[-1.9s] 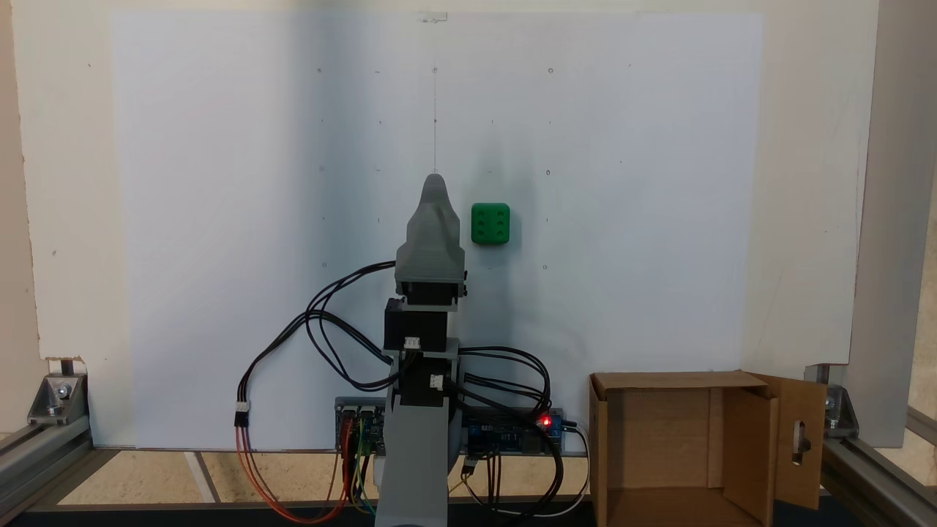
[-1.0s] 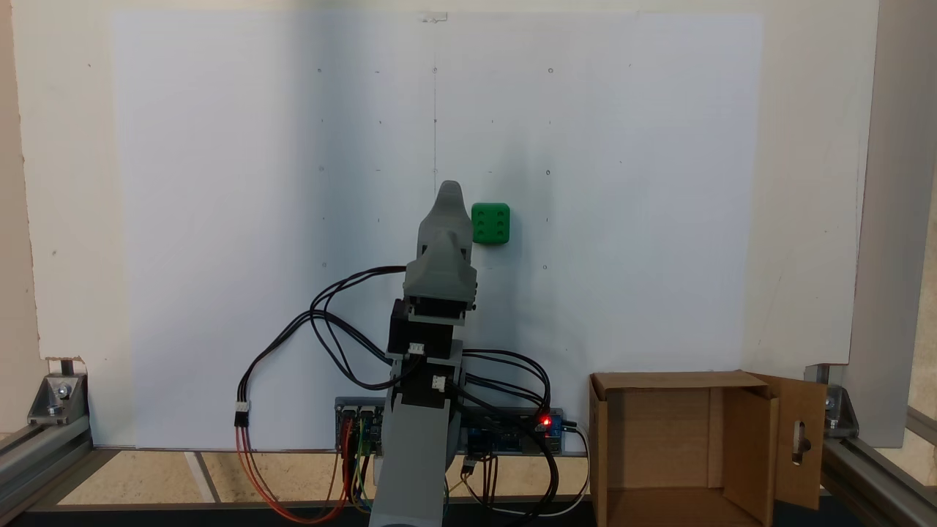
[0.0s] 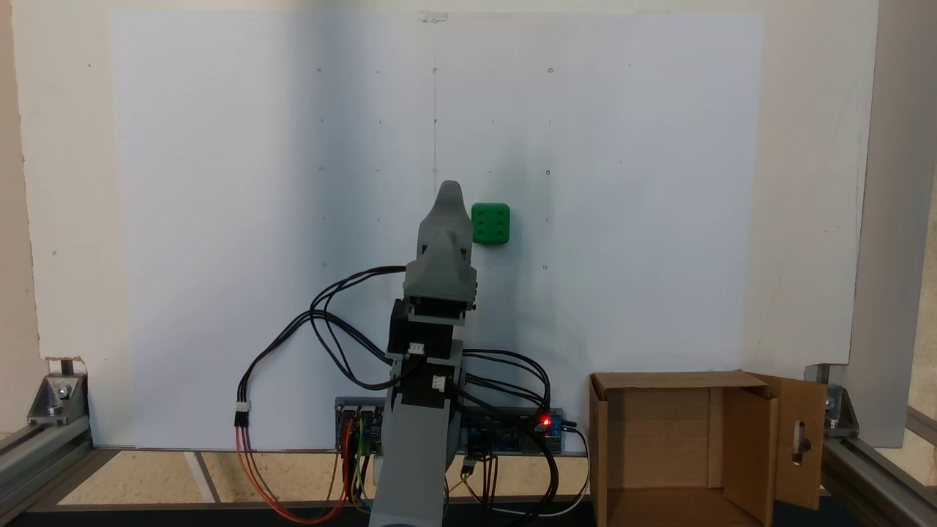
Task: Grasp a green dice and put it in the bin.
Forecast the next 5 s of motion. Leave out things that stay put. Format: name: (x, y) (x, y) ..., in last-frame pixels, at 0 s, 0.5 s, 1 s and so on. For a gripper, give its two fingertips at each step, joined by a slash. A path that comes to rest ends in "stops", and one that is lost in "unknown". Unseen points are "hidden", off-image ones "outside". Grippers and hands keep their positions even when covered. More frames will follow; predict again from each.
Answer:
gray robot gripper: (449, 183)/(449, 190) (451, 183)/(451, 190) (454, 183)/(452, 190) (454, 183)/(452, 190) (458, 152)/(458, 161) (466, 134)/(464, 150) (463, 168)/(459, 198) (456, 208)/(453, 257) (486, 181)/(483, 239) (482, 187)/(480, 244) (485, 179)/(485, 239)

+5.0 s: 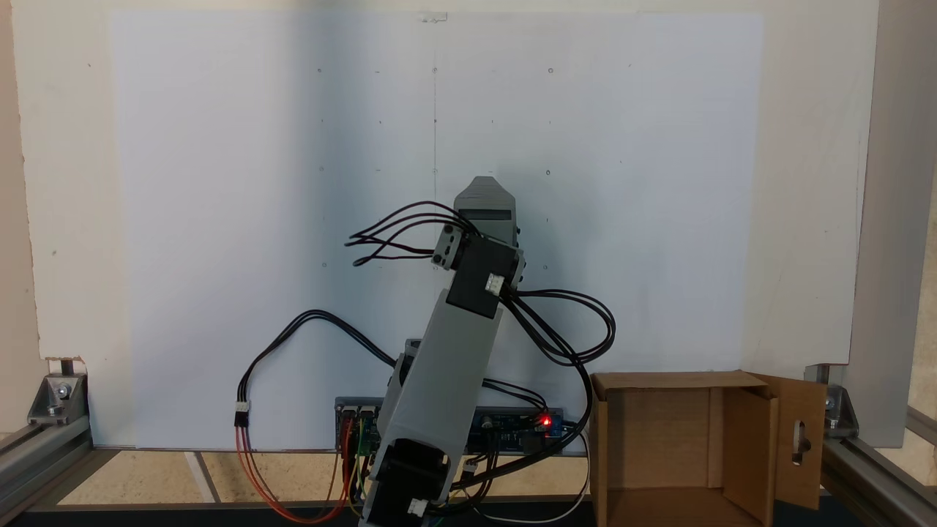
gray robot gripper: (485, 179)/(485, 239) (485, 180)/(485, 239) (495, 184)/(493, 244) (498, 179)/(495, 242) (495, 175)/(494, 242) (494, 199)/(492, 242) (497, 199)/(494, 239) (552, 233)/(538, 271) (646, 365)/(642, 400) (674, 385)/(669, 431) (619, 321)/(613, 368)

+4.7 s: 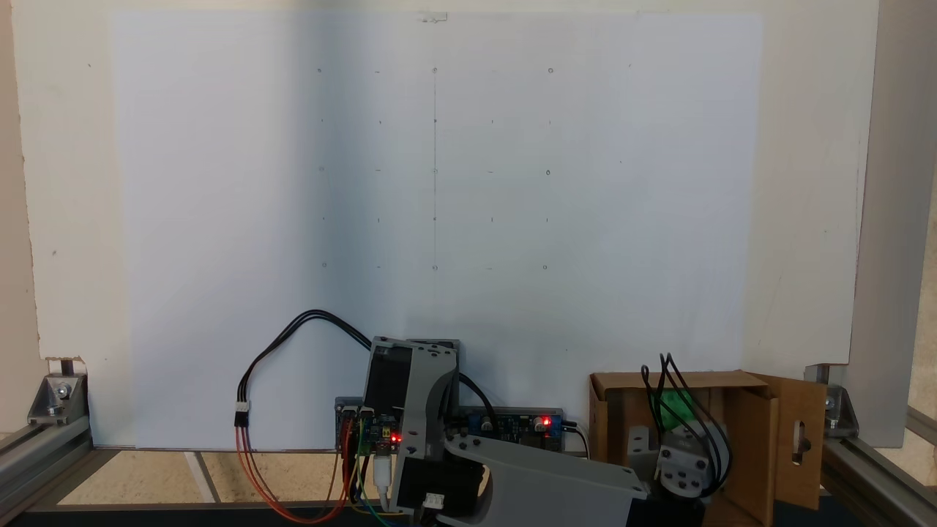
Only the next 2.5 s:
green dice: (672, 410) (679, 427) (685, 444) (690, 454) stops
gray robot gripper: (678, 381)/(671, 432) (580, 282)/(575, 325) (482, 184)/(480, 218) (423, 123)/(423, 151) (422, 127)/(422, 146) (424, 155)/(424, 166)

